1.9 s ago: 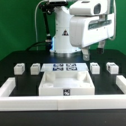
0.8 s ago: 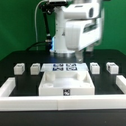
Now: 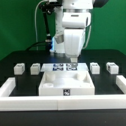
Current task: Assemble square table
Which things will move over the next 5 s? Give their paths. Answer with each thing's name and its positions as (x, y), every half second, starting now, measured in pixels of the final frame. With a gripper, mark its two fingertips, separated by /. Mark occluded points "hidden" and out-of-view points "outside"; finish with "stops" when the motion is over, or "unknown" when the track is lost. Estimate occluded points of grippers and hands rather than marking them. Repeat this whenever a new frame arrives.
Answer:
white square tabletop: (67, 84) (67, 84) (67, 84) (67, 84) (67, 84) (67, 84) (67, 85) (79, 85) (91, 86) (95, 87) (96, 87)
gripper: (75, 66)/(77, 60) (77, 69)/(75, 63) (73, 70)/(72, 64) (70, 77)/(69, 70) (71, 81)/(70, 73) (70, 77)/(70, 76) (70, 77)/(70, 76) (78, 78)/(78, 77) (91, 79)/(90, 79) (94, 80)/(94, 79) (97, 81)/(96, 80)

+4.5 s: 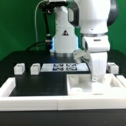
gripper: (94, 80)/(94, 79) (97, 81)/(96, 80) (98, 84)/(95, 78) (98, 85)/(95, 77) (97, 71)/(98, 66) (100, 66)/(102, 61) (98, 65)/(104, 61) (97, 64)/(108, 61) (105, 62)/(122, 61) (108, 63)/(125, 61) (106, 62)/(122, 61)

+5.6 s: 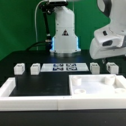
white table leg: (112, 68) (112, 68) (112, 68) (113, 68) (114, 68) (114, 65) (114, 51) (114, 50) (114, 47) (117, 46) (121, 45)
gripper: (107, 63)/(123, 60) (106, 61)/(121, 59) (107, 64)/(122, 62) (107, 67)/(122, 66) (111, 67)/(117, 66) (111, 67)/(117, 66) (110, 50)/(117, 49) (110, 54)/(118, 53) (111, 44)/(119, 43) (111, 47)/(120, 45) (117, 43)/outside

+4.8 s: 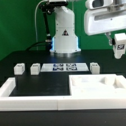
white table leg: (119, 45) (122, 46) (125, 54) (123, 56) (121, 58) (120, 61) (121, 69) (121, 76) (121, 79) stops
gripper: (115, 44)/(124, 43) (117, 45)/outside (121, 53)/outside (121, 53)/outside (115, 58)/(125, 56) (114, 60)/(124, 59) (115, 69)/(125, 67) (117, 74)/outside (116, 78)/(125, 76) (112, 78)/outside (109, 79)/outside

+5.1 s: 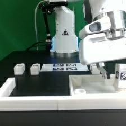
gripper: (109, 79)/outside (111, 70)/outside (113, 69)/outside (112, 71)/outside (111, 70)/outside (117, 70)/outside (116, 70)/outside (116, 70)/outside (118, 70)/outside (116, 70)/outside (115, 70)/outside

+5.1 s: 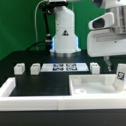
white table leg: (123, 78) (123, 78) (123, 78) (122, 78) (122, 78) (121, 78) (120, 79) (122, 79) stops
gripper: (115, 71)/outside (115, 73)/outside (116, 75)/outside (118, 74)/outside (118, 74)/(125, 72) (115, 73)/(125, 72) (116, 74)/outside (121, 73)/outside (116, 73)/outside (115, 74)/outside (112, 77)/outside

